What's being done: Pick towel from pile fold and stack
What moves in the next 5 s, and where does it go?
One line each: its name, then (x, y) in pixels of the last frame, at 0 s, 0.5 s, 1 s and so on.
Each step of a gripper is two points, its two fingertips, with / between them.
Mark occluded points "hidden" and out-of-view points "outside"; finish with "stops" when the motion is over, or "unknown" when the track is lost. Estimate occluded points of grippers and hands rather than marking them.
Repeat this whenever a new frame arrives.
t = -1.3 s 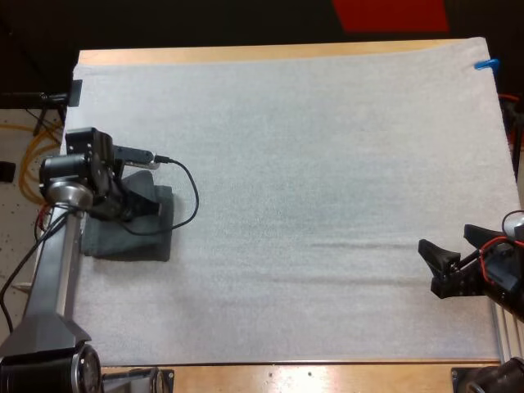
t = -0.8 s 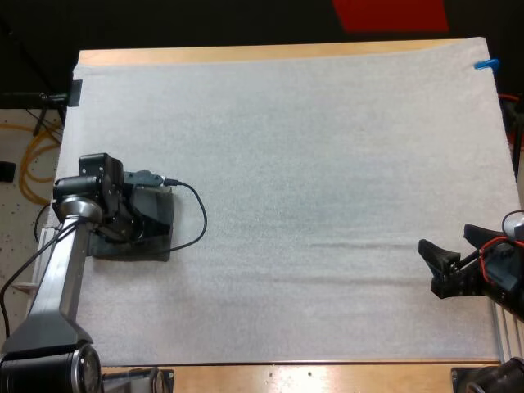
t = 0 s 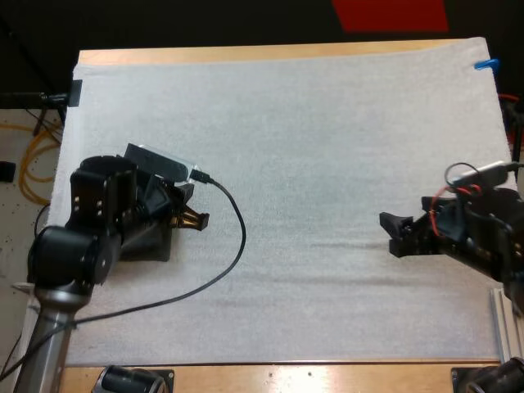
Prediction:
robot's left gripper: (176, 179)/(194, 183) (144, 187)/(164, 192) (66, 195)/(88, 193) (53, 240)/(79, 240) (89, 310)/(111, 310) (106, 318)/(126, 318) (110, 287)/(130, 286) (112, 284)/(131, 283) (122, 284)/(140, 285) stops
robot's right gripper: (385, 220)/(422, 194) (446, 188)/(491, 172) (472, 199)/(522, 181) (491, 208)/outside (501, 249)/outside (488, 256)/outside (466, 275)/(517, 261) (466, 275)/(517, 261) (470, 273)/(522, 262) (477, 271)/outside (477, 271)/outside

